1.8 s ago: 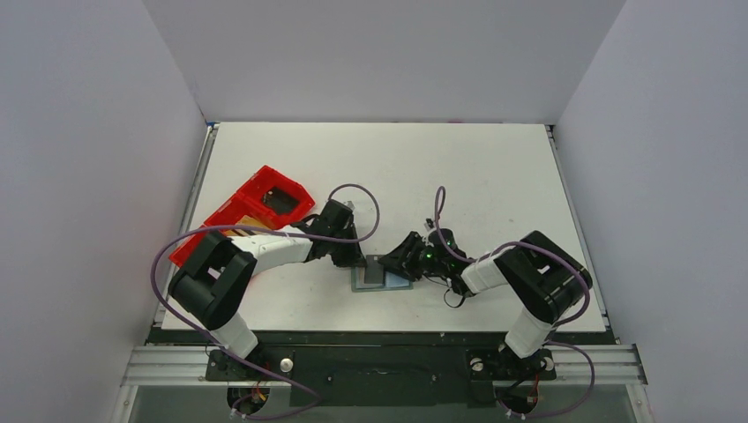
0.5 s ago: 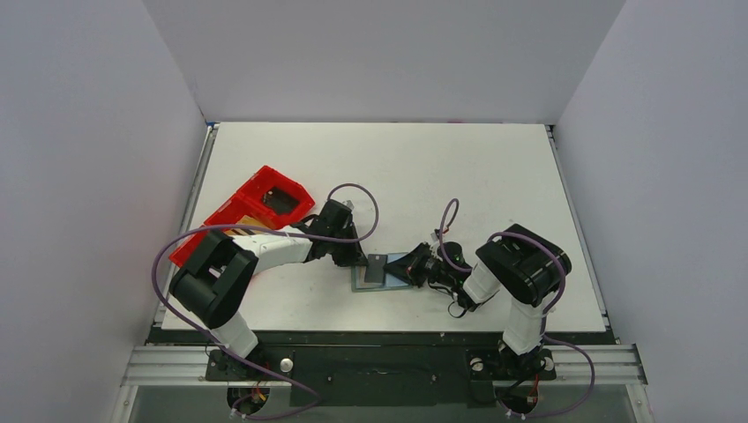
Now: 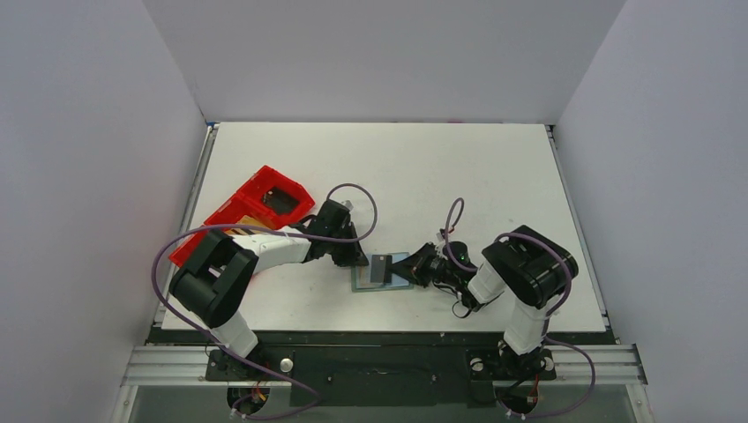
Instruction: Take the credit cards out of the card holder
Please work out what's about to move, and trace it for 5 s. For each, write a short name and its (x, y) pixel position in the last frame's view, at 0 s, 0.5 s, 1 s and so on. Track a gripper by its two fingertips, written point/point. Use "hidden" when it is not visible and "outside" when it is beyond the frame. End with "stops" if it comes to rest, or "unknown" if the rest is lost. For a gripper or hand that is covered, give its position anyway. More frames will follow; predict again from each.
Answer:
black card: (381, 269) (388, 269) (395, 266) (394, 254) (387, 244) (382, 234) (379, 232) (374, 230) (349, 214) (302, 195) (284, 202)
robot's left gripper: (367, 263)/(367, 263) (367, 262)/(367, 262) (362, 260)/(362, 260) (363, 245)/(373, 243) (364, 238)/(371, 233) (371, 233)/(376, 227) (373, 236)/(377, 231) (380, 234)/(380, 234) (351, 211)/(351, 211) (300, 189)/(300, 189) (280, 193)/(280, 193)
robot's right gripper: (391, 266)/(391, 266) (397, 266)/(397, 266) (402, 262)/(402, 262) (401, 250)/(401, 250) (395, 234)/(395, 234) (391, 231)/(391, 231) (387, 228)/(387, 228) (385, 229)/(390, 236) (404, 226)/(418, 235) (409, 234)/(425, 242) (410, 237)/(427, 245)

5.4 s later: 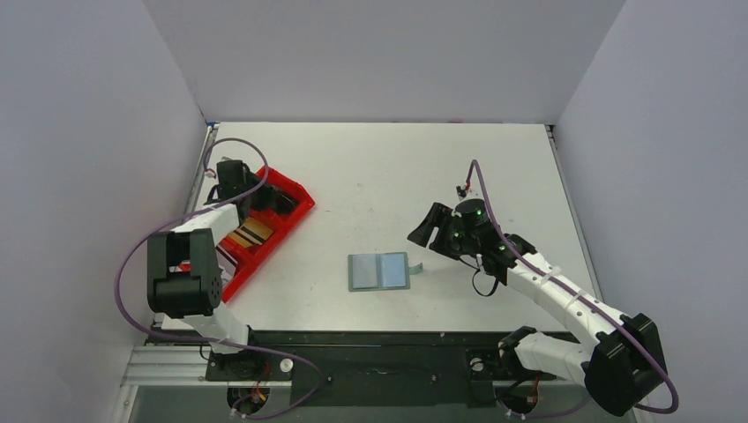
robot's left gripper: (278, 193)/(280, 190) (271, 184)/(275, 178) (306, 200)/(312, 195) (317, 222)/(324, 218) (317, 233)/(324, 230) (324, 241)/(331, 238) (337, 252)/(345, 249) (349, 263)/(357, 260) (350, 266)/(358, 264) (350, 268)/(358, 265) (355, 269)/(363, 268)
robot's right gripper: (410, 237)/(427, 244) (409, 238)/(426, 246) (379, 256)/(398, 259) (360, 272)/(380, 272) (362, 273)/(377, 273) (363, 273)/(373, 273) (369, 270)/(369, 270) stops

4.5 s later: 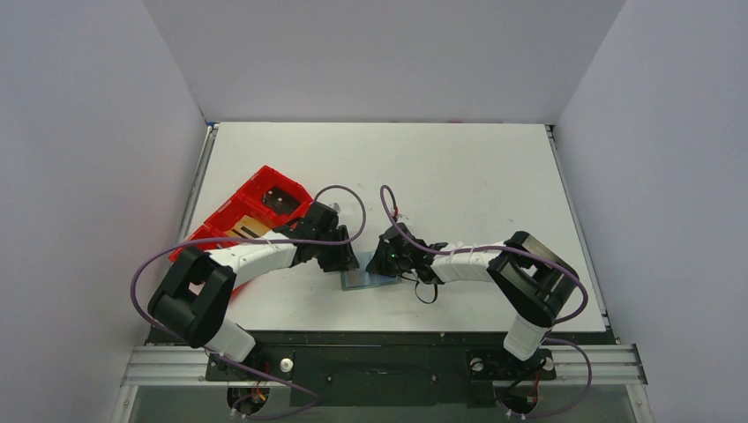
robot's left gripper: (350, 268)/(358, 265) (356, 269)/(363, 268) (360, 269)/(360, 269) (364, 269)/(364, 268) (381, 259)/(389, 258) (392, 259)/(405, 258) (377, 241)/(392, 239) (349, 260)/(351, 260) (352, 263)/(352, 263) (354, 267)/(354, 267) (359, 265)/(359, 265)
robot's right gripper: (367, 270)/(367, 270) (367, 270)/(367, 270) (370, 268)/(371, 268) (379, 253)/(387, 255) (397, 249)/(406, 252) (409, 253)/(418, 255) (408, 253)/(417, 256) (374, 258)/(383, 260) (364, 263)/(372, 265) (369, 267)/(377, 269) (369, 266)/(377, 268)

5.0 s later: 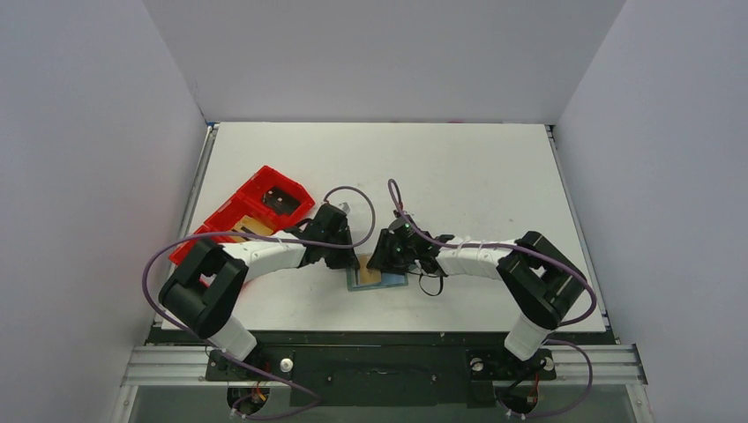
gold card: (369, 269) (369, 269) (369, 268) (369, 268) (374, 267) (383, 266) (389, 265) (392, 264) (391, 260) (390, 254) (388, 247)
robot's left gripper: (359, 265)/(359, 265) (360, 265)/(360, 265) (360, 265)/(360, 265) (360, 265)/(360, 265) (360, 265)/(360, 265) (360, 265)/(360, 265) (359, 264)/(359, 264) (356, 257)/(362, 256) (365, 257)/(376, 252) (375, 250)/(385, 243) (379, 249)/(387, 241)
robot's right gripper: (369, 266)/(377, 268) (375, 264)/(381, 268) (377, 264)/(379, 266) (380, 264)/(380, 264) (383, 265)/(383, 265) (392, 264)/(392, 264) (398, 263)/(398, 263) (401, 262)/(401, 262) (398, 254)/(398, 254) (398, 244)/(398, 244) (398, 242)/(398, 242)

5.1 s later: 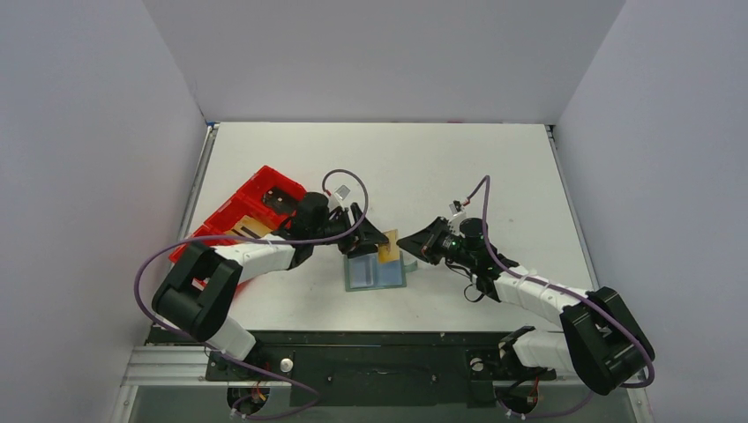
gold card: (388, 245) (388, 244) (358, 239) (307, 231) (267, 227) (254, 228) stops
robot's left gripper: (380, 247)/(388, 240) (387, 239)/(387, 239) (379, 241)/(379, 241) (316, 222)/(316, 222) (262, 225)/(262, 225) (241, 224)/(241, 224) (235, 224)/(239, 216) (220, 220)/(229, 206) (248, 215)/(261, 203) (307, 225)/(323, 219) (326, 249)/(343, 245)
robot's right gripper: (398, 242)/(398, 242) (398, 242)/(398, 242) (401, 231)/(413, 242) (414, 241)/(431, 251) (415, 242)/(433, 250) (416, 243)/(434, 251) (416, 243)/(435, 251) (417, 244)/(436, 251) (419, 244)/(438, 252) (412, 250)/(432, 257) (378, 260)/(398, 264)

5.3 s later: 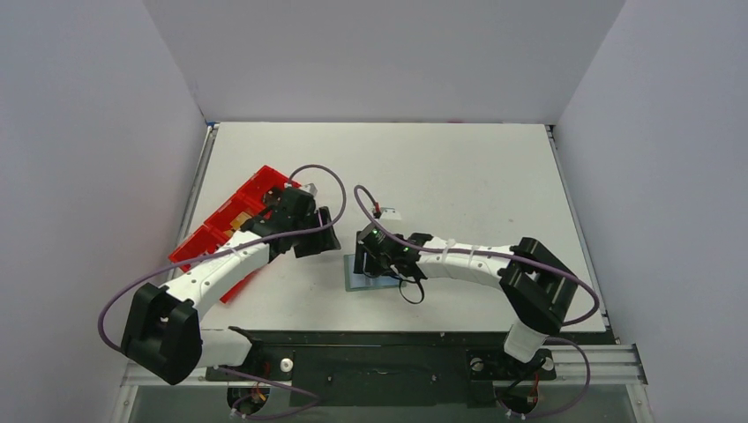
robot's left gripper: (322, 250)/(338, 246) (313, 253)/(328, 247) (315, 254)/(330, 247) (323, 257)/(338, 251) (340, 261)/(354, 256) (350, 265)/(356, 262) (355, 267)/(355, 267) (359, 264)/(359, 264) (375, 258)/(381, 256) (383, 259)/(394, 257) (382, 251)/(399, 248)
robot's right gripper: (358, 266)/(377, 268) (352, 273)/(371, 272) (354, 274)/(369, 273) (361, 271)/(362, 271) (362, 272)/(362, 272) (362, 271)/(362, 271) (362, 269)/(370, 270) (377, 246)/(392, 250) (394, 247)/(409, 250) (408, 249)/(423, 253) (409, 249)/(424, 253)

